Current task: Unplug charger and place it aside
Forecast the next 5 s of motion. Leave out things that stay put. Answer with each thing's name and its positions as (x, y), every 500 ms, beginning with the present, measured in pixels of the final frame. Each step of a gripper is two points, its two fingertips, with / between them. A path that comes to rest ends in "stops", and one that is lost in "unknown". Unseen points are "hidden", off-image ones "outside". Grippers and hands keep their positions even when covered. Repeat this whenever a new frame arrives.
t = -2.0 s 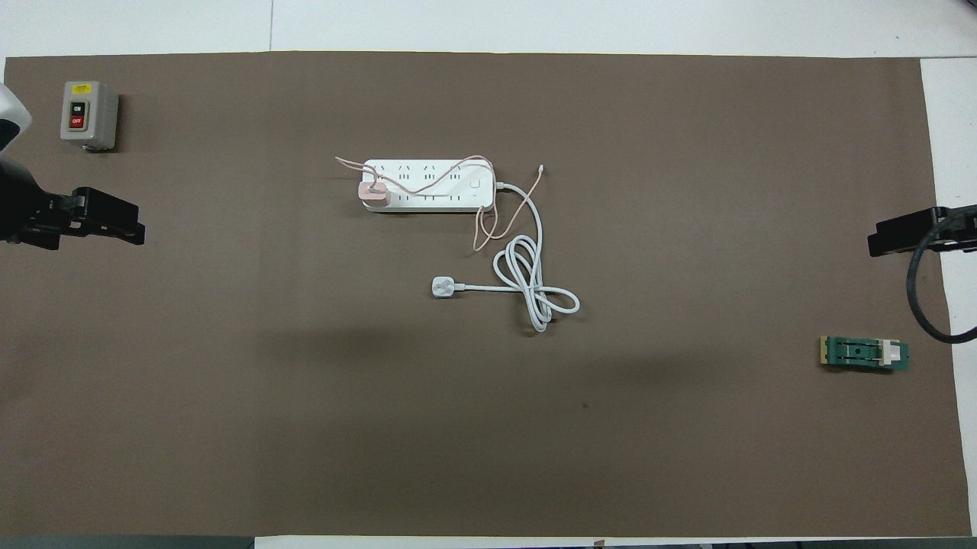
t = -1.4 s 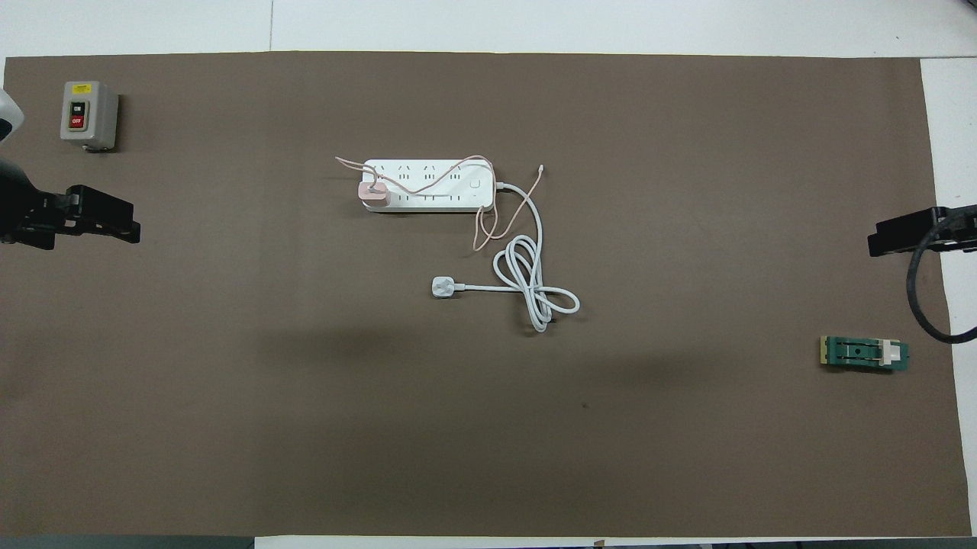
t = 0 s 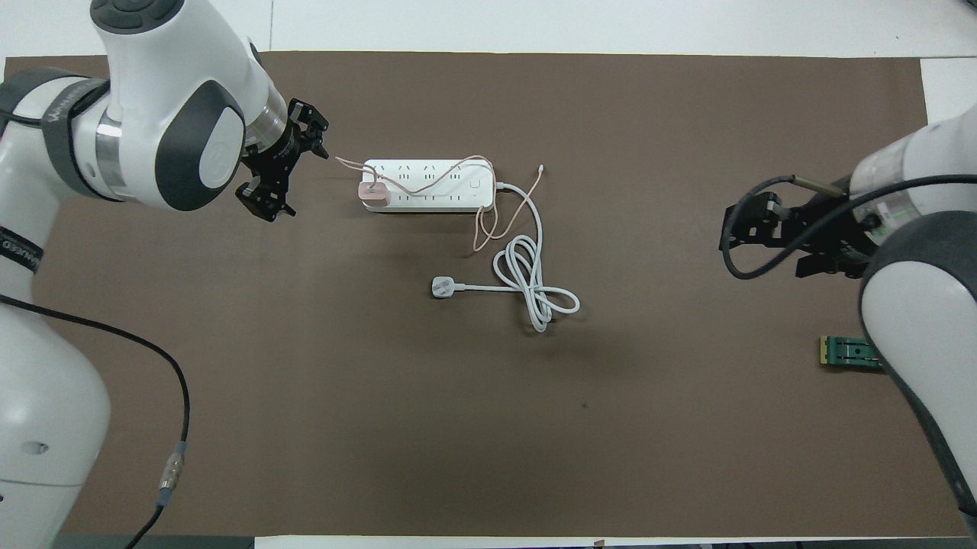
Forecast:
pink charger with cable: (374, 192) (374, 192) (374, 192) (374, 192) (374, 192) (374, 192) (374, 192) (374, 192) (374, 192) (342, 178) (231, 165)
robot's left gripper: (320, 154)/(292, 207) (355, 149)/(347, 204) (361, 164)/(355, 216) (374, 167)/(368, 215) (375, 179)/(371, 210) (375, 186)/(372, 203) (375, 186)/(372, 203) (375, 186)/(372, 203) (375, 186)/(372, 203) (363, 178)/(360, 196) (243, 157)/(235, 177)
robot's right gripper: (795, 266)/(724, 242) (616, 255)/(575, 203) (514, 231)/(492, 175) (484, 215)/(468, 161) (478, 210)/(464, 161) stops

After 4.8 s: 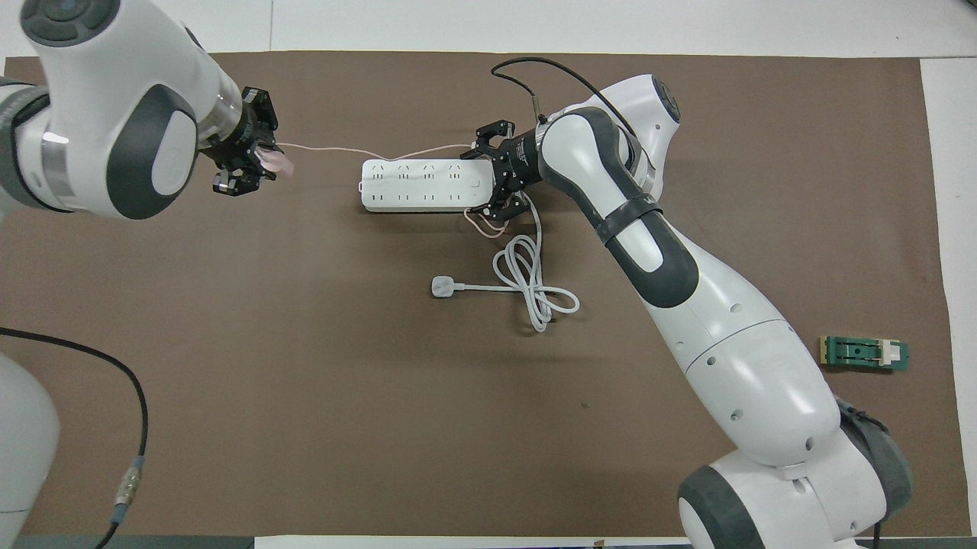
pink charger with cable: (273, 160) (159, 173) (122, 193) (118, 213) (142, 225) (147, 193) stops
robot's left gripper: (275, 155)/(270, 175) (168, 165)/(158, 185) (127, 185)/(114, 203) (134, 214)/(118, 230) (127, 208)/(94, 238) (136, 195)/(77, 233) (133, 208)/(60, 233) (126, 240)/(44, 253) (116, 251)/(30, 258) (115, 240)/(30, 243) (117, 240)/(32, 243)
robot's right gripper: (473, 209)/(463, 161) (468, 205)/(460, 155) (519, 170)/(508, 110) (636, 162)/(617, 89) (758, 183)/(715, 112) (861, 187)/(782, 158) (943, 190)/(855, 199) outside/(895, 268) (973, 250)/(888, 261) stops

